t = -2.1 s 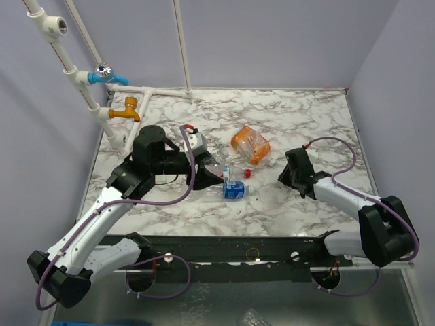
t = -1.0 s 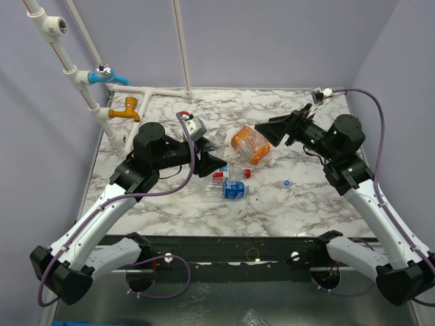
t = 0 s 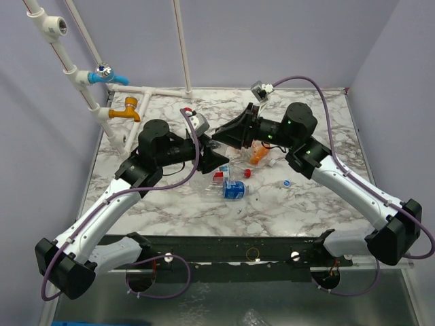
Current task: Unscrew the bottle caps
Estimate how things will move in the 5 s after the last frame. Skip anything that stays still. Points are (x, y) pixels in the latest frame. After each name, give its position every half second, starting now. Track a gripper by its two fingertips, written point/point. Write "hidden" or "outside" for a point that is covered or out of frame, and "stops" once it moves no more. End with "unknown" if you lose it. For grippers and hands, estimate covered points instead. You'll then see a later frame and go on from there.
clear unlabelled bottle: (213, 146) (216, 141) (218, 130) (221, 120) (219, 118) stops
red-labelled bottle: (224, 174) (224, 174) (224, 174) (224, 174) (224, 174) (224, 174) (224, 174) (224, 174) (224, 174) (228, 165) (233, 155)
red bottle cap: (247, 173) (247, 173) (247, 173) (247, 173) (247, 173) (247, 173) (247, 173) (247, 173) (247, 173) (252, 161) (258, 146)
blue-labelled bottle: (227, 190) (227, 190) (227, 190) (227, 190) (227, 190) (227, 190) (227, 190) (227, 190) (228, 191) (229, 195) (231, 199)
robot's left gripper: (223, 147)/(230, 159) (208, 141)/(224, 160) (185, 147)/(206, 161) (185, 153)/(205, 171) (188, 156)/(206, 174) (189, 155)/(207, 173) (200, 155)/(214, 174) (218, 157)/(225, 177) (224, 159)/(228, 179) (224, 174)/(224, 189) (230, 169)/(231, 178)
robot's right gripper: (213, 135)/(215, 131) (216, 120)/(220, 116) (213, 111)/(219, 107) (215, 103)/(220, 100) (210, 105)/(224, 98) (209, 101)/(227, 92) (219, 104)/(239, 96) (241, 125)/(263, 120) (256, 129)/(279, 127) (260, 131)/(284, 129) (261, 124)/(285, 123)

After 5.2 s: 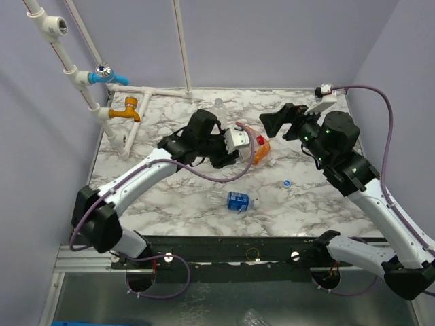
red-labelled bottle: (235, 150) (233, 138) (233, 130) (234, 129) (233, 133) (232, 137) (229, 132) (227, 124) (229, 126) (231, 137) (232, 148)
red bottle cap: (260, 140) hidden hidden hidden hidden hidden (239, 108) (235, 98) hidden hidden (238, 133)
robot's left gripper: (234, 153)/(236, 163) (231, 131)/(235, 144) (237, 130)/(241, 143) (238, 122)/(249, 150) (243, 139)/(247, 153) (241, 144)/(245, 156) (230, 125)/(238, 137) (227, 120)/(236, 130) (229, 121)/(237, 131) (245, 136)/(249, 149) (247, 161)/(245, 174)
robot's right gripper: (261, 115)/(285, 114) (253, 105)/(269, 100) (251, 101)/(255, 100) (244, 101)/(248, 99) (242, 110)/(245, 105) (237, 117)/(243, 106) (230, 98)/(246, 92) (228, 97)/(239, 94) (230, 95)/(235, 92) (231, 111)/(232, 104) (235, 141)/(231, 129)

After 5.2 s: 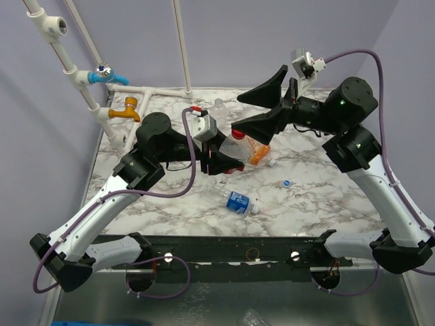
red-labelled bottle: (232, 153) (229, 137) (227, 128) (227, 128) (231, 139) (233, 158) (230, 140) (228, 131) (229, 134) (228, 139) (227, 143)
red bottle cap: (238, 133) hidden hidden hidden hidden (241, 131) (239, 121) hidden (233, 113) hidden hidden
robot's left gripper: (242, 149)/(244, 162) (229, 125)/(236, 136) (229, 124)/(236, 135) (228, 125)/(236, 135) (241, 137)/(245, 150) (244, 158)/(242, 172) (237, 133)/(241, 146) (232, 128)/(238, 140) (233, 130)/(239, 142) (232, 134)/(237, 146) (231, 143)/(235, 155)
robot's right gripper: (232, 123)/(237, 98) (223, 106)/(237, 93) (214, 106)/(224, 98) (218, 102)/(224, 97) (223, 118)/(226, 110) (226, 135)/(225, 122) (227, 107)/(242, 85) (218, 103)/(228, 94) (224, 103)/(229, 98) (235, 95)/(241, 89) (250, 84)/(257, 80)

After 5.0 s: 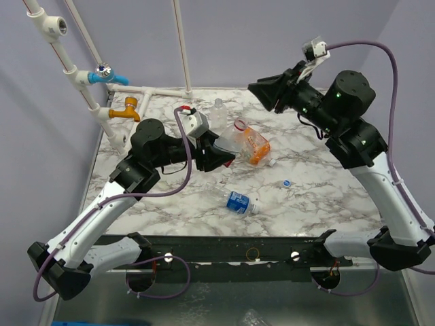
red-labelled bottle: (227, 143) (224, 147) (224, 147) (224, 147) (224, 148) (225, 147) (224, 146) (222, 144) (217, 141) (210, 137) (204, 137)
robot's left gripper: (231, 143)/(235, 155) (227, 149)/(231, 161) (227, 149)/(231, 161) (227, 149)/(231, 161) (227, 150)/(231, 162) (227, 150)/(232, 161) (226, 149)/(231, 159) (221, 141)/(233, 162) (199, 143)/(216, 165) (190, 145)/(208, 167) (195, 149)/(211, 172)
robot's right gripper: (252, 84)/(258, 80) (285, 148)/(291, 150) (286, 165)/(291, 167) (283, 165)/(296, 173) (283, 132)/(298, 139) (251, 113)/(259, 101) (221, 127)/(227, 117) (220, 125)/(223, 121) (216, 120)/(222, 116) (199, 119)/(205, 115) (193, 114)/(198, 111)

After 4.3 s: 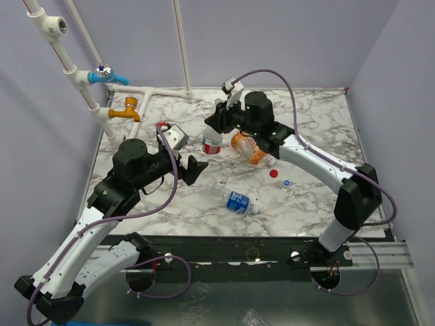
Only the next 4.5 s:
red-labelled bottle: (213, 138) (207, 137) (201, 136) stops
blue-labelled bottle: (232, 200) (232, 200) (232, 200) (232, 200) (232, 201) (233, 203) (235, 205) (237, 205) (243, 192) (249, 172)
robot's left gripper: (189, 143)/(208, 163) (192, 147)/(210, 170) (196, 151)/(212, 174) (199, 152)/(213, 176) (203, 156)/(215, 181) (212, 166)/(218, 190) (231, 191)/(225, 214) (231, 192)/(224, 212) (244, 181)/(244, 197) (241, 171)/(246, 188)
robot's right gripper: (206, 120)/(211, 117) (195, 111)/(200, 108) (190, 119)/(195, 115) (189, 127)/(199, 120) (183, 120)/(199, 108) (208, 117)/(230, 106) (244, 130)/(267, 123) (261, 135)/(285, 129) (265, 133)/(290, 132) (267, 120)/(286, 123)

